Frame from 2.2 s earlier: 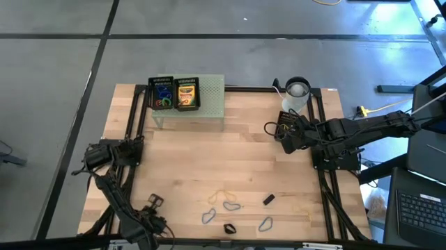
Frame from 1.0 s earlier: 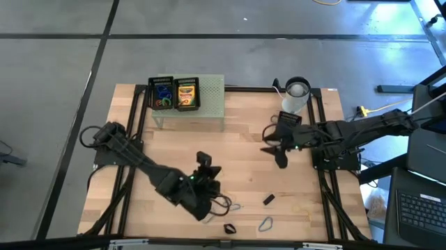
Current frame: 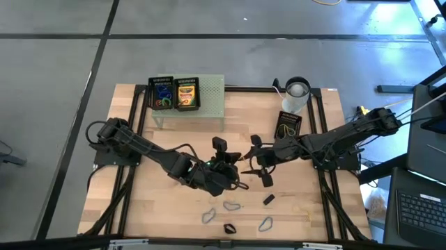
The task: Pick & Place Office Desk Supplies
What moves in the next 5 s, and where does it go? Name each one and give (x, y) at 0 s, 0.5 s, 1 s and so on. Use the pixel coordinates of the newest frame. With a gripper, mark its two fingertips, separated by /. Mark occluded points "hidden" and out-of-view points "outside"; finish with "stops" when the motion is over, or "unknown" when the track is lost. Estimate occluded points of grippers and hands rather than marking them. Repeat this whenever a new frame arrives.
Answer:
yellow rubber band: (242, 158) (242, 157) (239, 159) (251, 148) hidden hidden (282, 126) stops
robot's left gripper: (241, 154)/(241, 154) (241, 149)/(241, 149) (238, 145)/(239, 148) (235, 152)/(236, 160) (230, 167)/(230, 174) (226, 172)/(226, 177) (225, 168)/(226, 173) stops
robot's right gripper: (241, 173)/(238, 161) (240, 169)/(239, 165) (239, 160)/(239, 160) (247, 149)/(247, 149) (275, 125)/(275, 125) (280, 117)/(280, 117) (293, 127)/(293, 127) (300, 123)/(300, 123) (300, 121)/(300, 121) (296, 122)/(297, 122) (294, 124)/(294, 123)

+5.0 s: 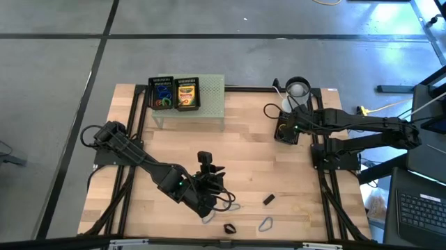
black eraser: (268, 199) (268, 199) (268, 199) (268, 199) (268, 199) hidden hidden hidden hidden (247, 192) (238, 181)
robot's left gripper: (224, 167)/(225, 172) (224, 167)/(225, 172) (224, 167)/(224, 172) (221, 170)/(222, 175) (212, 171)/(212, 176) stops
robot's right gripper: (294, 124)/(294, 123) (292, 125)/(293, 125) (288, 127)/(292, 125) (285, 129)/(293, 124) (267, 159)/(270, 152) (267, 206)/(264, 196) (267, 206)/(264, 195) (269, 204)/(266, 195) (269, 200)/(268, 200) (249, 193)/(249, 192) (236, 180)/(236, 180)

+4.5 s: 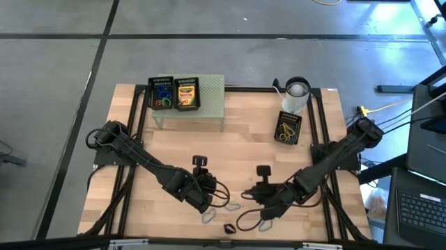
black eraser: (247, 192) (238, 181) hidden hidden hidden hidden hidden hidden hidden hidden hidden
robot's left gripper: (210, 174)/(210, 178) (210, 174)/(210, 178) (211, 172)/(211, 176) (211, 172)/(211, 176) (211, 172)/(211, 176) (211, 171)/(211, 176) (210, 174)/(210, 178) (208, 188)/(207, 193) (215, 189)/(213, 197) (223, 189)/(221, 196) (222, 187)/(221, 193)
robot's right gripper: (249, 193)/(249, 192) (236, 180)/(236, 180) (247, 156)/(247, 155) (277, 143)/(277, 142) (287, 134)/(287, 134) (287, 132)/(289, 130) (285, 134)/(291, 128) (278, 142)/(284, 133) (266, 153)/(271, 144) (261, 160)/(265, 150) (260, 160)/(265, 150)

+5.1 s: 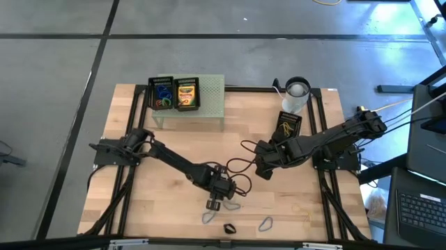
yellow rubber band: hidden hidden hidden (222, 194) (217, 191) (219, 188) (222, 184) (224, 182) (224, 181) (226, 178) (227, 174)
robot's left gripper: (221, 188)/(220, 193) (221, 190)/(221, 190) (223, 187)/(223, 187) (224, 189)/(224, 189) (216, 187)/(216, 187) (218, 183)/(218, 183) (222, 175)/(222, 175) stops
robot's right gripper: (260, 160)/(265, 150) (260, 160)/(265, 150) (255, 160)/(260, 151) (244, 159)/(249, 149) (225, 172)/(225, 159) (225, 187)/(221, 172) (224, 187)/(220, 172) (225, 190)/(221, 175) (223, 184)/(222, 181) (223, 182)/(221, 174) (224, 183)/(223, 173)

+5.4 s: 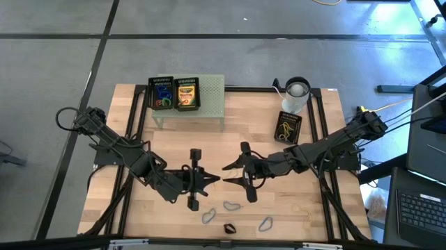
yellow rubber band: (228, 174) (228, 175) (228, 176) (228, 173) hidden hidden hidden hidden (284, 126) stops
robot's left gripper: (220, 178)/(220, 178) (220, 177)/(220, 177) (220, 177)/(220, 177) (218, 174)/(218, 178) (217, 168)/(217, 177) (214, 167)/(215, 176) (212, 168)/(213, 177) (212, 168)/(212, 177) (208, 173)/(209, 182) (205, 179)/(205, 187) (204, 180)/(204, 188)
robot's right gripper: (223, 180)/(222, 170) (223, 177)/(223, 172) (223, 176)/(223, 176) (224, 176)/(224, 176) (244, 145)/(244, 145) (278, 126)/(278, 126) (294, 123)/(294, 122) (295, 124)/(299, 121) (288, 138)/(295, 132) (275, 175)/(280, 170) (291, 210)/(294, 204)

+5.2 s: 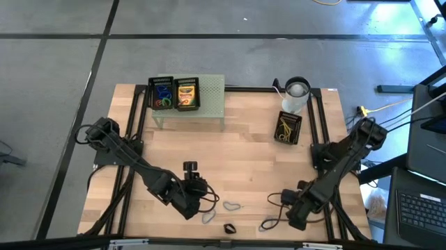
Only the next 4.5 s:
robot's left gripper: (204, 180)/(204, 188) (204, 180)/(204, 188) (204, 180)/(204, 188) (204, 180)/(204, 188) (204, 180)/(204, 188) (205, 179)/(205, 187) (207, 174)/(207, 182) (208, 170)/(209, 177) stops
robot's right gripper: (295, 213)/(297, 206) (295, 211)/(296, 204) (291, 205)/(292, 202) (290, 204)/(290, 204) (269, 197)/(269, 197) (252, 178)/(252, 178) (244, 158)/(244, 157) (240, 144)/(240, 144) (264, 126)/(264, 126) (281, 119)/(281, 118)

